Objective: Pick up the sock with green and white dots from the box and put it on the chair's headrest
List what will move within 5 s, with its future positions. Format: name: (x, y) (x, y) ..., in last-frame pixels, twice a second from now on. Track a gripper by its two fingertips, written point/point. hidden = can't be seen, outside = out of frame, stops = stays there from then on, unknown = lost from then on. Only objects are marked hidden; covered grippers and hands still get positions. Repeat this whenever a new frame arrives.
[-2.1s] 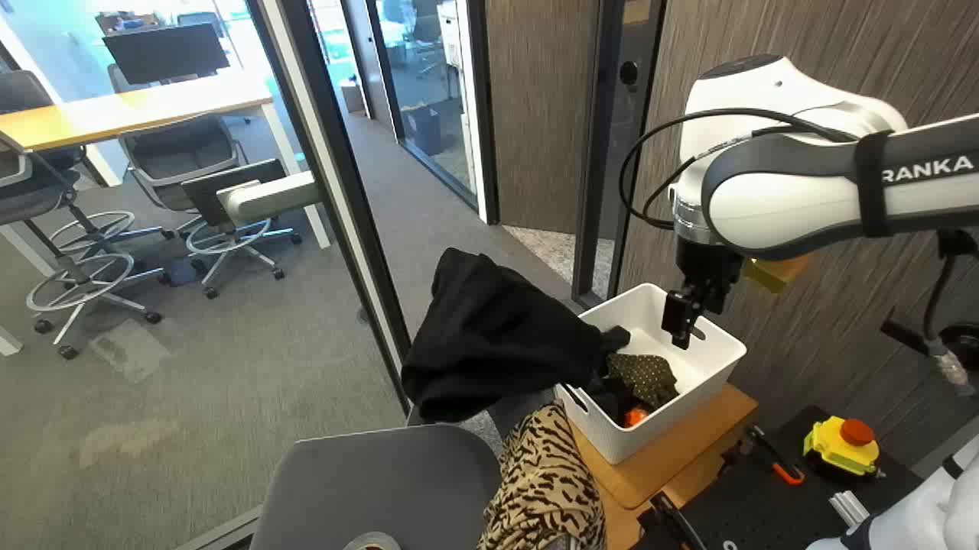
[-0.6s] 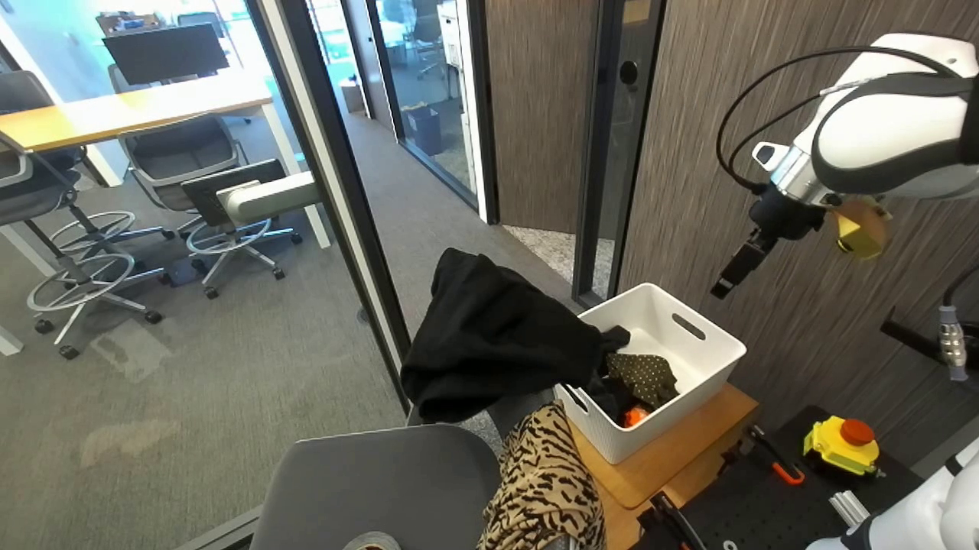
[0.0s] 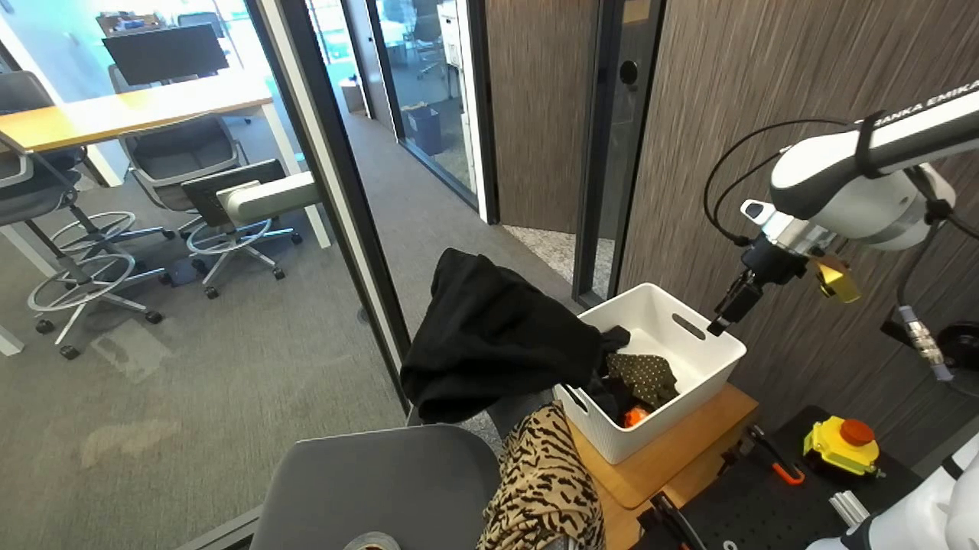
gripper: (719, 314)/(714, 333) (701, 323)/(689, 342) (691, 333)/(679, 352) (680, 346)/(673, 366) (667, 359)/(663, 380) (664, 367)/(662, 387) (658, 364)/(656, 383) (657, 364)/(655, 384) (656, 364)/(655, 384) (654, 370)/(652, 382) (652, 376)/(652, 378)

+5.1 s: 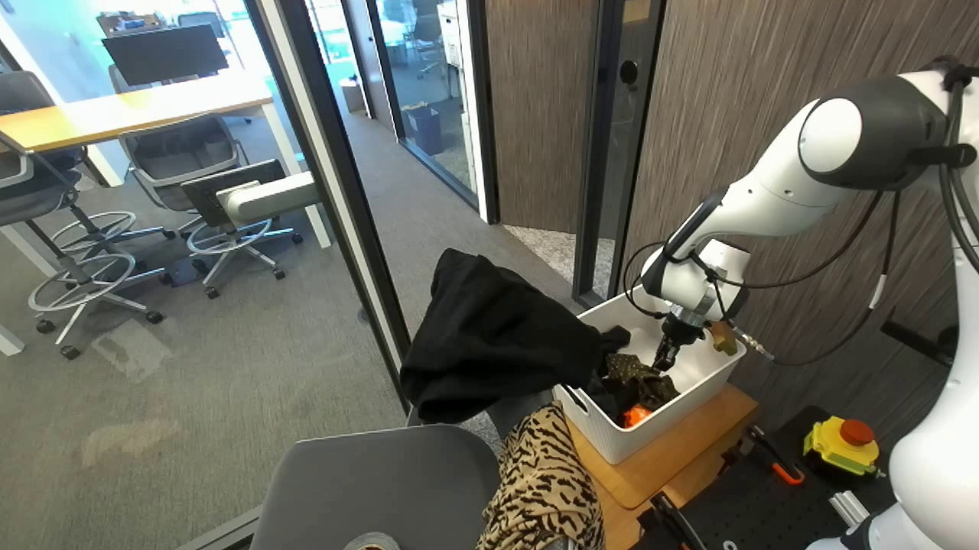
green sock with white dots: (636, 373) (635, 371) (635, 361) (643, 342) (665, 326) (682, 313) (665, 351) (636, 392) (584, 402) (554, 419) (539, 433)
gripper: (652, 376)/(652, 377) (651, 375)/(651, 376) (648, 352)/(648, 353) (659, 306)/(659, 307) (683, 266)/(684, 267) (711, 250)/(715, 250) (683, 280)/(688, 281) (644, 343)/(650, 343) (576, 349)/(581, 349) (530, 389)/(534, 388) (501, 425)/(505, 425)

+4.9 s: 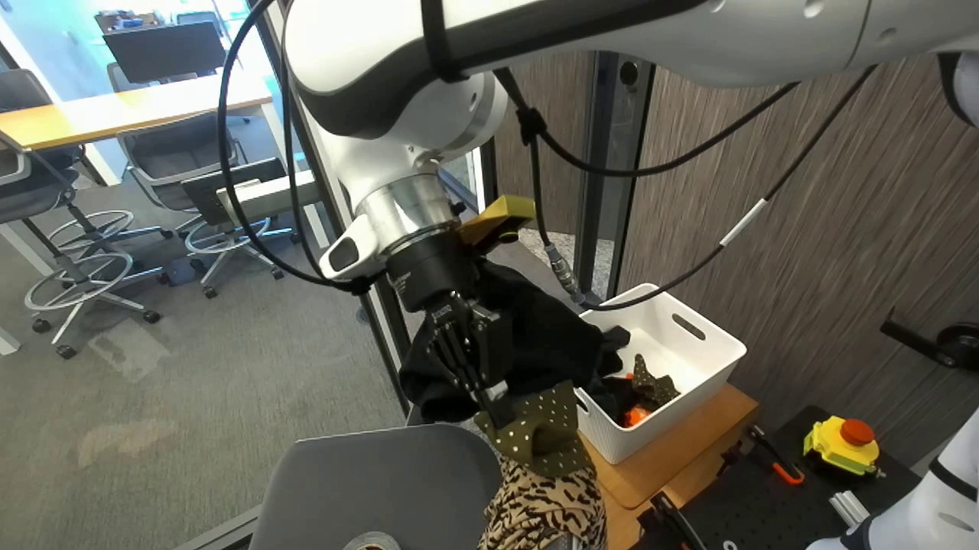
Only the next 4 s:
green sock with white dots: (540, 432) (531, 437) (525, 450) (533, 454) stops
gripper: (504, 421)/(508, 421) (488, 436)/(491, 436) (476, 435)/(487, 436) (452, 408)/(484, 408) (483, 265)/(527, 263) (616, 177)/(675, 179) (712, 218)/(761, 239) (751, 259)/(765, 292) (801, 271)/(787, 306)

